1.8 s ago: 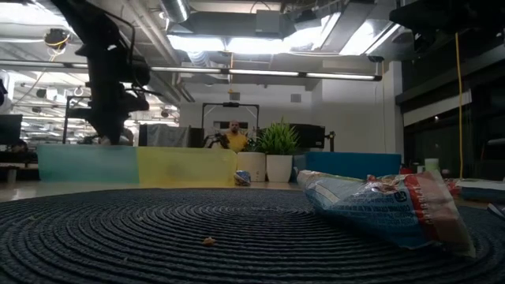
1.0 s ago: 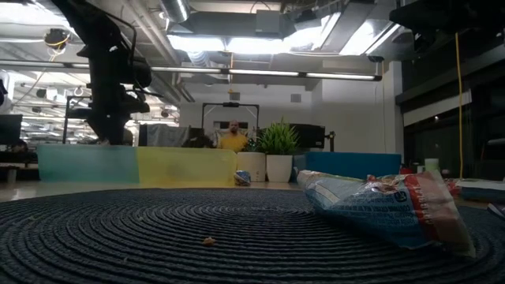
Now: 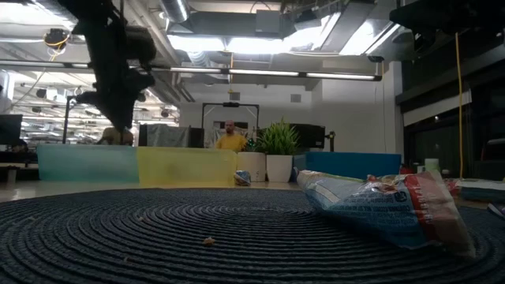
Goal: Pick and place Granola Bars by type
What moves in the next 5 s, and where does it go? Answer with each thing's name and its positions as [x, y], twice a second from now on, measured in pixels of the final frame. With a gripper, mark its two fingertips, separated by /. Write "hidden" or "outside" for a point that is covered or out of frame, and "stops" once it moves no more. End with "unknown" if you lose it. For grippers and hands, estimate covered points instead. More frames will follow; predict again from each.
robot's left gripper: [123, 130]/[130, 128] [131, 100]/[136, 94] [83, 51]/[89, 41] outside outside outside outside outside outside outside outside

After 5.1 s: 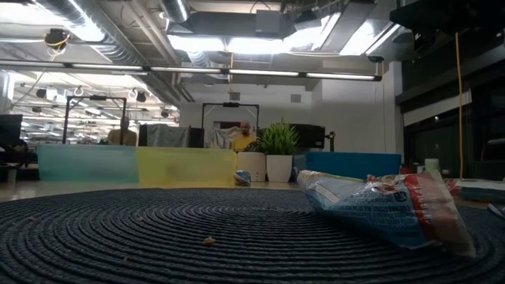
light-wrapped granola bar: hidden [158, 8] [183, 34] [194, 70] [194, 111] [194, 144] hidden hidden hidden hidden hidden
robot's left gripper: outside [157, 9]/[157, 8] [191, 30]/[191, 30] [198, 82]/[198, 81] [198, 121]/[198, 121] [198, 150]/[198, 150] [197, 157]/[198, 157] [196, 154]/[198, 153] [209, 112]/[211, 110] [228, 66]/[229, 64] [246, 45]/[247, 41]

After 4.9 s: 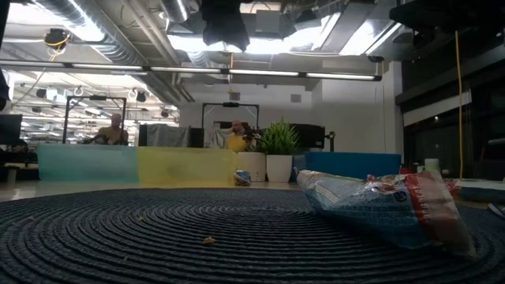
blue granola bar: [480, 189] [480, 189] [480, 189] [480, 189] [480, 189] [480, 189] [480, 189] [480, 187] [453, 110] [371, 43] [313, 6]
robot's left gripper: [245, 49]/[246, 45] [246, 38]/[247, 33] [238, 49]/[239, 45] [234, 54]/[235, 52] [235, 55]/[236, 53] [236, 54]/[237, 52] [236, 54]/[237, 52] [236, 54]/[237, 52] [236, 54]/[237, 52] [275, 20]/[276, 16] outside
robot's right gripper: [389, 12]/[388, 13] [389, 6]/[388, 8] [417, 29]/[406, 44] [458, 64]/[459, 81] outside outside outside outside [469, 128]/[470, 130] outside outside

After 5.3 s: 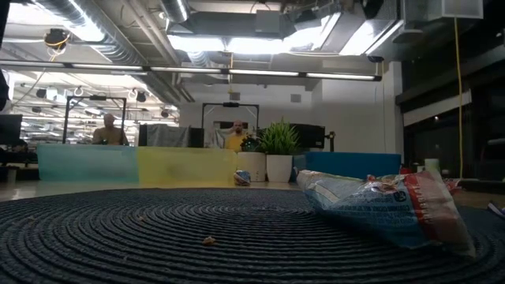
blue granola bar: [312, 6] [310, 7] [308, 8] [305, 8] [264, 45] [201, 95] [190, 107] hidden hidden hidden hidden
robot's left gripper: outside outside outside outside [268, 29]/[268, 27] [216, 77]/[216, 76] [206, 112]/[206, 112] [204, 139]/[203, 139] [196, 124]/[195, 123] [201, 74]/[203, 71] [210, 56]/[213, 52]
robot's right gripper: outside outside outside outside outside/[349, 18] [356, 6]/[353, 24] [355, 10]/[353, 26] [365, 25]/[365, 37] [373, 31]/[374, 43] [400, 66]/[402, 84] [414, 132]/[432, 160]

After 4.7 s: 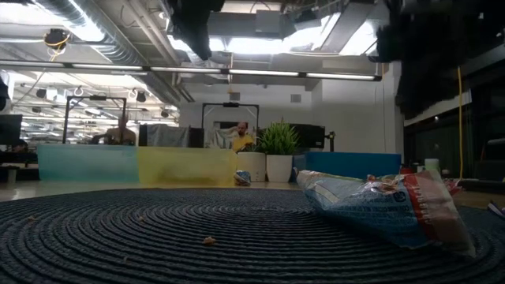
red and tan granola bar: [412, 185] [412, 185] [412, 185] [413, 185] [415, 184] [379, 116] [342, 53] [318, 16] [316, 15] [316, 14] [316, 7]
robot's left gripper: [207, 60]/[209, 56] [210, 56]/[213, 52] [210, 55]/[213, 52] [210, 56]/[213, 52] [210, 56]/[213, 52] [210, 56]/[213, 52] [246, 28]/[248, 21] outside outside outside outside
robot's right gripper: [399, 96]/[406, 117] [408, 141]/[431, 168] [402, 180]/[429, 198] [406, 187]/[426, 196] [417, 190]/[423, 193] [405, 148]/[408, 152] [329, 41]/[330, 43] [316, 22]/[317, 24] [315, 20]/[316, 22] [315, 20]/[316, 22] outside/[313, 1]

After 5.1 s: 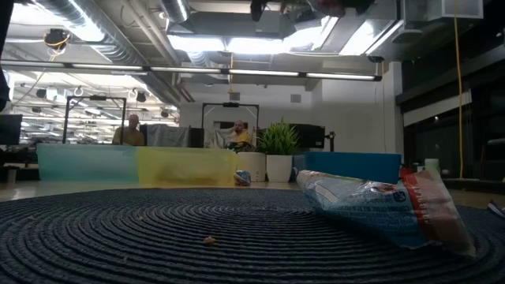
red and tan granola bar: [316, 5] [281, 33] [151, 73] [107, 96] [96, 134] [99, 148] [101, 155] hidden hidden hidden hidden
robot's left gripper: outside [276, 11]/[276, 11] [166, 53]/[166, 53] [125, 84]/[126, 84] [112, 122]/[112, 122] [111, 131]/[112, 131] [109, 132]/[114, 131] [116, 100]/[124, 99] [136, 69]/[143, 61] [183, 0]/outside outside
robot's right gripper: outside/[318, 2] [352, 26]/[354, 31] [353, 31]/[355, 34] [354, 31]/[357, 36] [356, 32]/[358, 38] [356, 32]/[358, 37] [356, 32]/[356, 36] stops

